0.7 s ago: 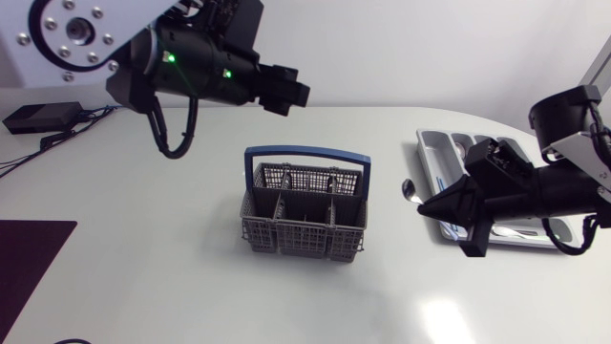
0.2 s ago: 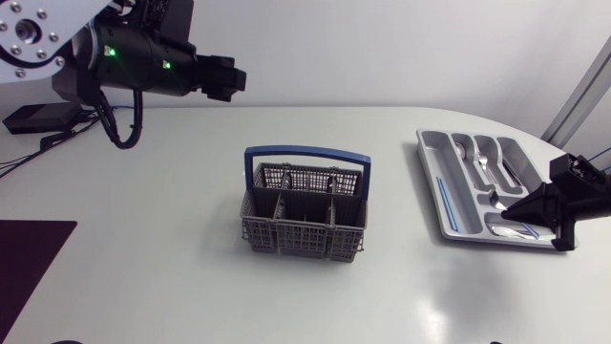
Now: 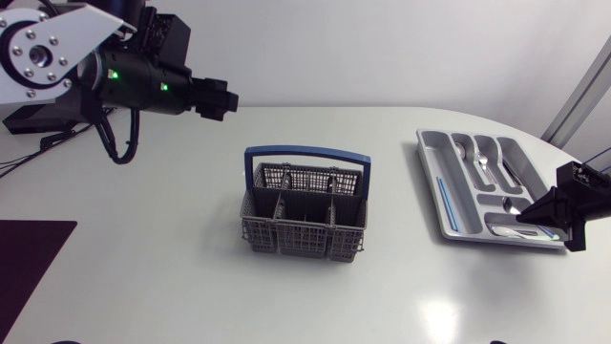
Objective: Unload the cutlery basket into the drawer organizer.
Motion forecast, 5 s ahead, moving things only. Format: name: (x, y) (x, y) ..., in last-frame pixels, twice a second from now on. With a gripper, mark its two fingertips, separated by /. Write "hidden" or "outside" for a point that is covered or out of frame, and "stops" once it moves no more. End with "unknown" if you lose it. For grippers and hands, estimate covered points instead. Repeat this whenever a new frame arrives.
metal spoon: (530, 219) (524, 227) stops
grey cutlery basket with blue handle: (305, 207) (305, 207) (305, 207) (305, 207) (303, 205) (299, 202) (295, 198) (296, 199) stops
robot's left gripper: (206, 99)/(233, 104) (186, 124)/(211, 129) (190, 142)/(213, 148) (207, 178)/(227, 187) (226, 201)/(243, 213) (225, 203)/(242, 215) (220, 200)/(237, 211) (225, 201)/(241, 213) (187, 161)/(217, 177) (127, 141)/(170, 161) (96, 140)/(150, 162)
robot's right gripper: (514, 222)/(514, 222) (525, 230)/(525, 229) (518, 224)/(522, 201) (422, 227)/(429, 199) (362, 226)/(373, 201) (354, 211)/(366, 190) (349, 214)/(362, 192) (354, 214)/(369, 189) (382, 205)/(405, 174) (434, 180)/(474, 149) (465, 187)/(520, 162)

